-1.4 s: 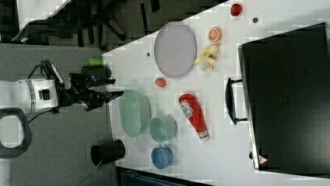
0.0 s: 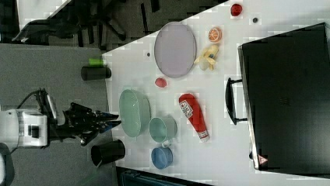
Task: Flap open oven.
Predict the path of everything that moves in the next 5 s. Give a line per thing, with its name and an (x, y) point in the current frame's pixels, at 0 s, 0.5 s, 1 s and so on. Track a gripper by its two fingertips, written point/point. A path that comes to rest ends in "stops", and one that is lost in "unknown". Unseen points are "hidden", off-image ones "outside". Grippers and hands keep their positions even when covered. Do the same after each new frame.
oven door with black handle: (245, 100) (245, 100) (245, 100) (245, 100) (245, 100) (245, 100) (243, 100) (239, 100) (235, 100) stops
black robot gripper: (119, 116)/(121, 122) (145, 117)/(148, 120) (184, 110)/(189, 114) (222, 104)/(228, 107) (229, 104)/(235, 106) (236, 103)/(242, 105) (237, 103)/(242, 104) (232, 101)/(236, 102) (225, 100)/(228, 101) (217, 100)/(220, 100) (212, 101)/(215, 101)

